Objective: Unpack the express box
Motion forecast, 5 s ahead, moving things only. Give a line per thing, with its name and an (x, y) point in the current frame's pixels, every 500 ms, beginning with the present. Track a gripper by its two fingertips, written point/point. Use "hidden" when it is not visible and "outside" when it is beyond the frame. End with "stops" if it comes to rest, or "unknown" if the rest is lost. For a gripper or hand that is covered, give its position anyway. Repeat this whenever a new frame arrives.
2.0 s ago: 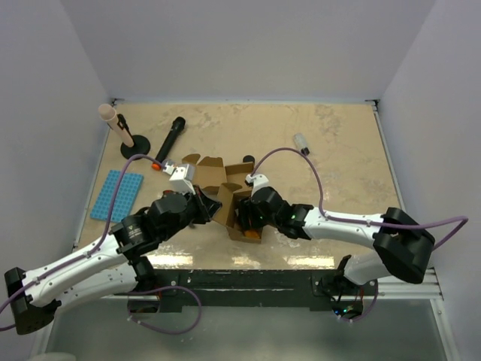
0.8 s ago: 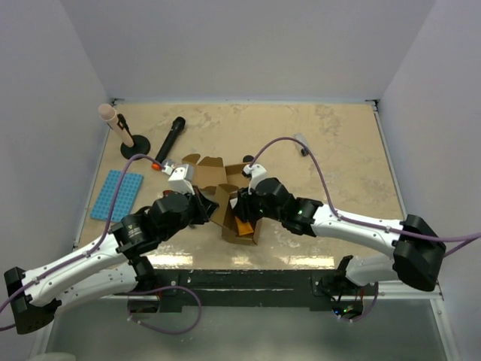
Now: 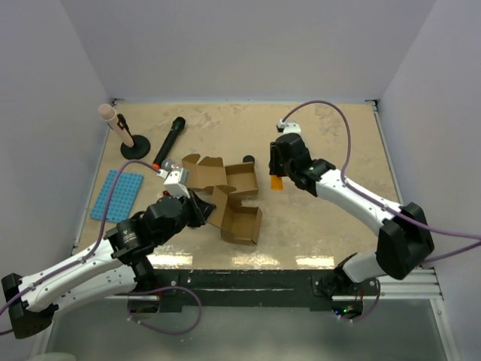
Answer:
open cardboard box with folding lid: (235, 218) (235, 218) (235, 218) (235, 218) (232, 223) (230, 227) (230, 228) (233, 226) (237, 224) stops
open cardboard box with rounded flaps: (222, 176) (222, 176) (222, 176) (222, 176) (222, 185) stops
orange tube with white cap: (277, 177) (275, 162) (285, 154) (290, 153) hidden (290, 153) stops
small round black jar: (249, 160) (249, 160) (249, 160) (249, 160) hidden hidden hidden hidden (300, 170) (302, 174) (303, 175)
robot's left gripper: (215, 206)/(215, 206) (212, 207)/(212, 207) (213, 207)/(213, 207) (214, 207)/(214, 207) (204, 213)/(204, 213) (200, 218)/(200, 218) (200, 218)/(200, 218) (204, 215)/(204, 215) (208, 212)/(208, 212) (211, 209)/(211, 209) (214, 198)/(224, 199)
robot's right gripper: (271, 164)/(280, 164) (271, 152)/(279, 151) (278, 148)/(292, 146) (259, 134)/(278, 132) (242, 168)/(259, 164) (236, 164)/(254, 159) (241, 162)/(252, 160) (275, 147)/(287, 146) (292, 164)/(305, 164) (295, 173)/(312, 174) (294, 147)/(314, 150)

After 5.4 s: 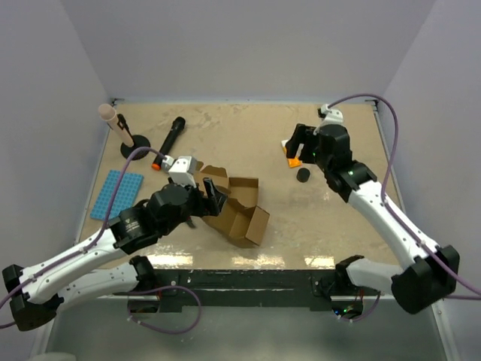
open cardboard box with folding lid: (237, 222) (230, 223) (224, 224) (235, 225) (252, 226) (257, 226) (256, 226) (256, 226) (253, 227) (243, 232) (233, 234)
open cardboard box with rounded flaps: (222, 186) (217, 188) (212, 190) (214, 191) (218, 190) stops
robot's left gripper: (204, 192)/(226, 195) (202, 185)/(225, 187) (194, 188)/(216, 190) (191, 194)/(213, 195) (194, 197)/(216, 199) (201, 201)/(223, 204) (223, 198)/(243, 205) (237, 198)/(257, 207) (237, 200)/(245, 203) (216, 208)/(216, 208) (198, 218)/(198, 218)
robot's right gripper: (287, 144)/(310, 146) (241, 181)/(261, 172) (221, 212)/(240, 200) (237, 212)/(258, 204) (259, 226)/(280, 222) (244, 211)/(266, 207) (247, 222)/(267, 217) (247, 225)/(268, 220) stops

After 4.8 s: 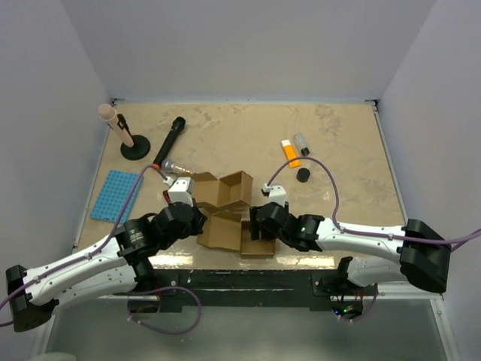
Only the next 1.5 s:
robot's left gripper: (205, 217)/(205, 217) (193, 215)/(196, 215) (189, 204)/(205, 202) (167, 190)/(194, 184)
robot's right gripper: (251, 227)/(271, 223) (247, 220)/(269, 216) (246, 214)/(269, 210) (266, 162)/(293, 166)

